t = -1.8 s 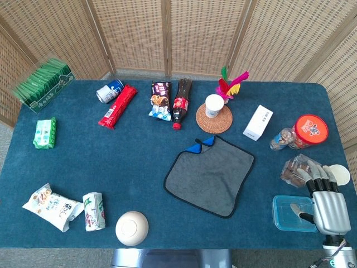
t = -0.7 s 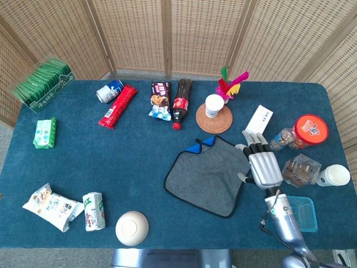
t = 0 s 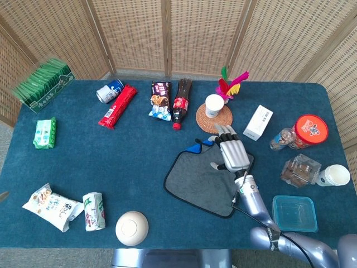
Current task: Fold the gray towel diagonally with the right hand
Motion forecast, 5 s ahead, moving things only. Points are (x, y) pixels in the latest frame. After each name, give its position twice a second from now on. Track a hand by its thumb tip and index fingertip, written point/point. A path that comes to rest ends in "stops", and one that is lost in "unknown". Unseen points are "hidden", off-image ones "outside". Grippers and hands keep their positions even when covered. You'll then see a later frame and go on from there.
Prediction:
gray and blue towel: (210, 176) (210, 176) (210, 176) (210, 176) (210, 176) (210, 176) (210, 177) (210, 179) (211, 182) (211, 183) (211, 185)
right robot hand: (211, 164)/(209, 139) (204, 160)/(202, 137) (200, 159)/(197, 139) (198, 156)/(197, 140) (197, 152)/(197, 141) (198, 150)/(199, 145) (199, 155)/(200, 150) (198, 163)/(199, 159) (197, 174)/(198, 170) (200, 183)/(201, 179) (204, 190)/(204, 186)

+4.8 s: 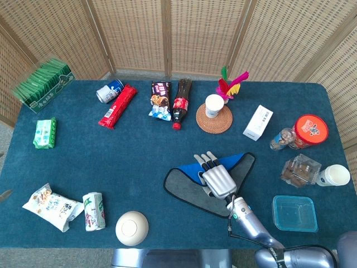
gray and blue towel: (211, 184) (212, 186) (213, 187) (214, 188) (214, 188) stops
right robot hand: (203, 187)/(204, 183) (207, 195)/(207, 191) (213, 202)/(213, 199) (216, 206)/(217, 202) (220, 209)/(220, 206) (222, 212)/(223, 209) (223, 214)/(223, 211) (222, 216)/(222, 212) (221, 220)/(222, 214) (217, 224)/(221, 214) (217, 213)/(224, 202)

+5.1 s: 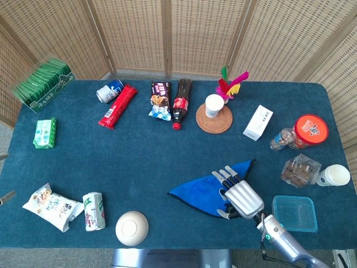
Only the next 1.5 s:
left robot hand: (15, 192)/(9, 155) (15, 193)/(8, 155) (12, 193)/(5, 156) (9, 193)/(0, 156)
right robot hand: (218, 210)/(225, 199) (228, 190)/(235, 175) (250, 176)/(258, 147) (267, 171)/(282, 133)

